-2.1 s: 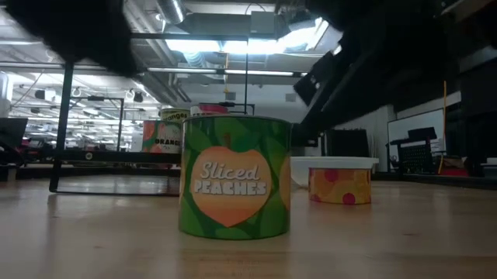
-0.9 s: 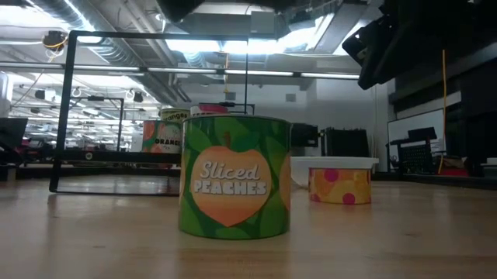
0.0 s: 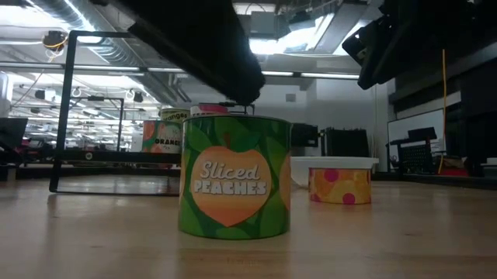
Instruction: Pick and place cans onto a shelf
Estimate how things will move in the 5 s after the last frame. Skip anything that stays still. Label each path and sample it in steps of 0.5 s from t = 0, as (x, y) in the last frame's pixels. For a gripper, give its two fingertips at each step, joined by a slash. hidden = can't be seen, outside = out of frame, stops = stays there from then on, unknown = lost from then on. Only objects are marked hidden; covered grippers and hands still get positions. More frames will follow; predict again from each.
green sliced peaches can: (235, 177) (248, 178) (249, 178) (240, 126) (230, 47) hidden (146, 12) (125, 65) (131, 104) (135, 127) (136, 132)
robot's left gripper: (252, 101)/(254, 94) (246, 151)/(246, 154) (249, 153)/(249, 155) (237, 129)/(237, 129) outside outside outside (124, 44)/(124, 44) (133, 84)/(133, 84) (133, 109)/(132, 108) (135, 114)/(131, 112)
robot's right gripper: (378, 84)/(363, 89) (378, 84)/(364, 90) (378, 84)/(364, 90) (378, 84)/(364, 90) (378, 84)/(364, 90) (378, 84)/(364, 90) (377, 83)/(362, 88) (375, 80)/(360, 86) (371, 75)/(357, 82) stops

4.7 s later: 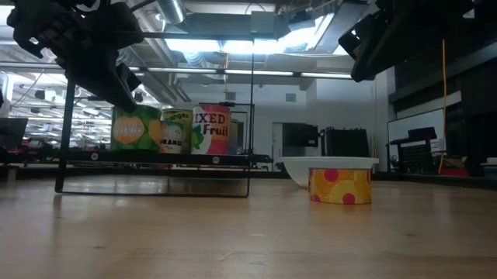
short yellow pineapple rings can: (340, 186) (340, 186) (340, 186) (340, 186) (340, 186) (340, 186) (341, 185) (348, 182) (352, 180) (350, 182) (348, 185)
robot's left gripper: (134, 112)/(133, 112) (135, 114)/(131, 111) (140, 108)/(136, 104) (153, 74)/(149, 69) (169, 9)/(166, 3) outside stops
robot's right gripper: (371, 74)/(356, 81) (370, 75)/(356, 81) (371, 74)/(356, 81) (371, 75)/(356, 81) (376, 86)/(363, 93) (367, 101)/(352, 103) (362, 171)/(348, 167) (354, 182)/(353, 182) (344, 170)/(344, 171) (335, 167)/(336, 168) (340, 167)/(341, 170)

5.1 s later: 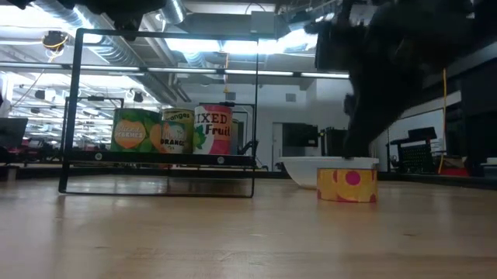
short yellow pineapple rings can: (347, 185) (347, 185) (347, 185) (347, 185) (352, 185) (358, 185) (361, 184) (358, 184) (354, 184) (351, 184) (347, 184)
robot's right gripper: (347, 161)/(345, 164) (370, 127)/(358, 128) (379, 161)/(366, 157) (381, 181)/(367, 177) (368, 185)/(366, 184) (365, 173)/(365, 173) (350, 168)/(352, 169) (358, 167)/(354, 166) (403, 160)/(390, 157) (389, 176)/(377, 171) (371, 171)/(359, 167)

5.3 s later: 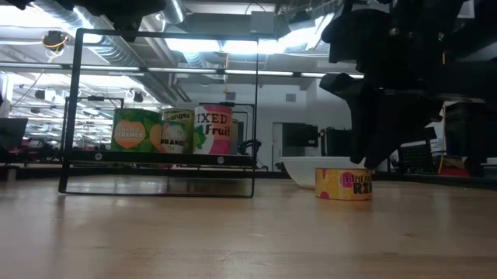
short yellow pineapple rings can: (344, 184) (335, 178) (326, 172) (286, 140) (246, 108) (216, 108) (209, 127) (209, 128) (209, 131) (208, 134) (215, 141)
robot's left gripper: (164, 3)/outside (162, 9)/(159, 3) outside outside (124, 38)/(119, 36) (131, 44)/(127, 41) stops
robot's right gripper: (368, 171)/(355, 165) (363, 185)/(357, 183) (343, 171)/(342, 171) (298, 99)/(297, 99) (248, 73)/(247, 73) (219, 102)/(219, 102) (212, 121)/(212, 121) stops

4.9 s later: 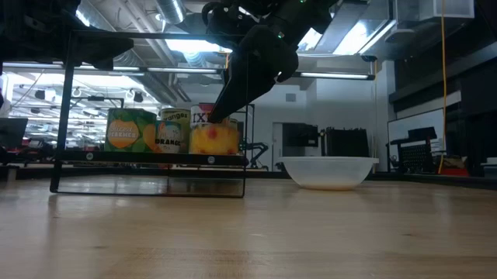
short yellow pineapple rings can: (214, 141) (222, 143) (218, 143) (223, 143) stops
robot's right gripper: (213, 121)/(210, 122) (213, 121)/(211, 122) (213, 121)/(214, 125) (221, 126)/(222, 128) (238, 107)/(240, 111) (244, 120)/(251, 126) (241, 123)/(249, 129) (247, 119)/(254, 129) (257, 111)/(265, 120) (245, 109)/(256, 119) (240, 120)/(251, 129)

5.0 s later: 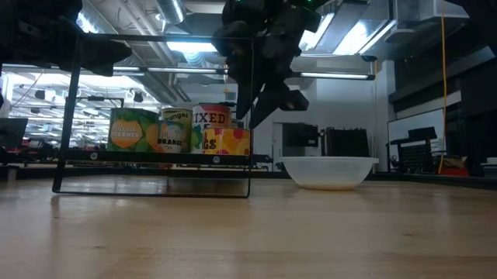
short yellow pineapple rings can: (227, 143) (227, 143) (226, 137) (225, 136) (224, 134) (213, 129) (210, 139) (210, 142) stops
robot's right gripper: (240, 120)/(251, 129) (238, 134)/(249, 143) (240, 139)/(243, 141) (235, 138)/(236, 139) (228, 135)/(228, 136) (216, 129)/(215, 129) (216, 128)/(215, 130) (216, 128)/(216, 130) (216, 128)/(218, 131) (225, 132)/(229, 136) (233, 130)/(238, 136)

